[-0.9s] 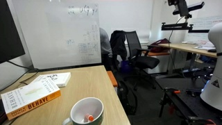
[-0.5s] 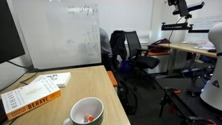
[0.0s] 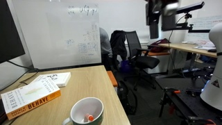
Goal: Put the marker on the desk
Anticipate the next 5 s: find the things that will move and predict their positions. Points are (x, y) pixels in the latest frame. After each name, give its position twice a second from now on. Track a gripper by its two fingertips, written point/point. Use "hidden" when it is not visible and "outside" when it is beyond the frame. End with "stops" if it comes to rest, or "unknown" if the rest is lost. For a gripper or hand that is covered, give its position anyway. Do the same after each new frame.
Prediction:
orange marker: (89, 117) (89, 117) (89, 117) (89, 117) (90, 117) (90, 117) (90, 117) (88, 112) (87, 94) (87, 79) (89, 84)
gripper: (153, 39)/(166, 31) (109, 86)/(90, 97) (100, 98)/(77, 109) (106, 104)/(87, 114) (105, 107)/(86, 117) (101, 107)/(83, 116) (97, 114)/(83, 122) (91, 117)/(86, 120) (89, 87)/(84, 89) (88, 81)/(84, 82) (91, 85)/(88, 86)

